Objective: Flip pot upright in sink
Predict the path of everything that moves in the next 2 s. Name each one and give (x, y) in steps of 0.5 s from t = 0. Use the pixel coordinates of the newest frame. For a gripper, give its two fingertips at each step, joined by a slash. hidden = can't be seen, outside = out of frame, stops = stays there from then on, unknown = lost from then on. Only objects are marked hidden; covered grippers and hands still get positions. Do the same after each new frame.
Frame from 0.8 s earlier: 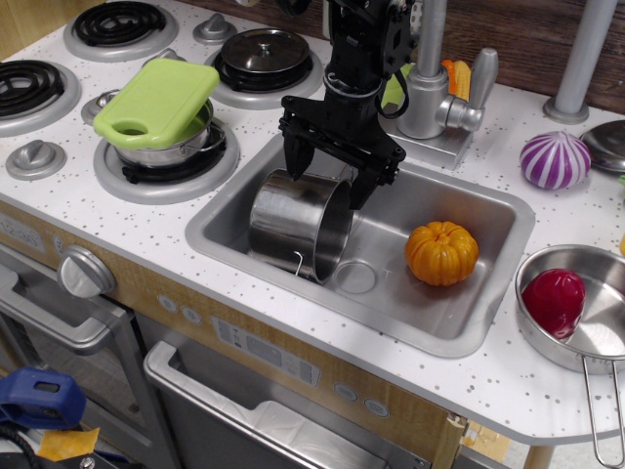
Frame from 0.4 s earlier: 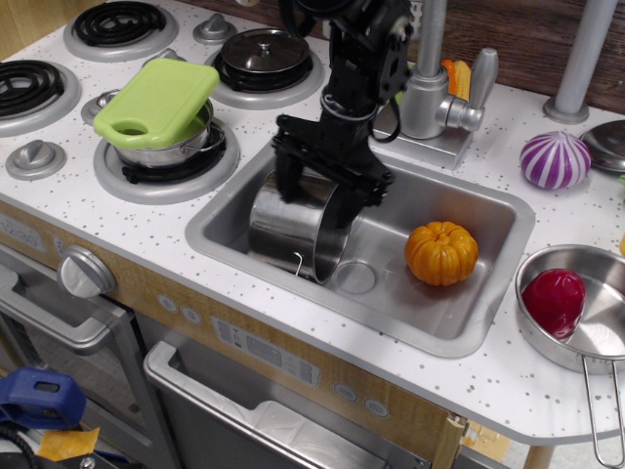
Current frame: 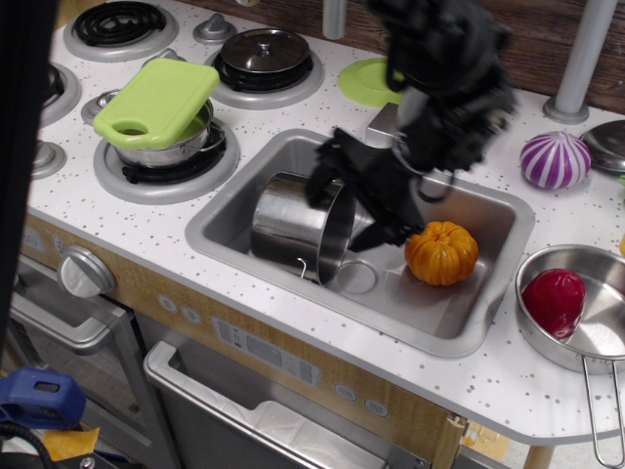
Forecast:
steel pot: (303, 228) (302, 227) (296, 225) (306, 217) (331, 225)
black gripper: (311, 205)/(351, 248) (289, 195)/(327, 243) (274, 189)/(303, 220) (266, 193)/(284, 206) (276, 209)/(290, 217)

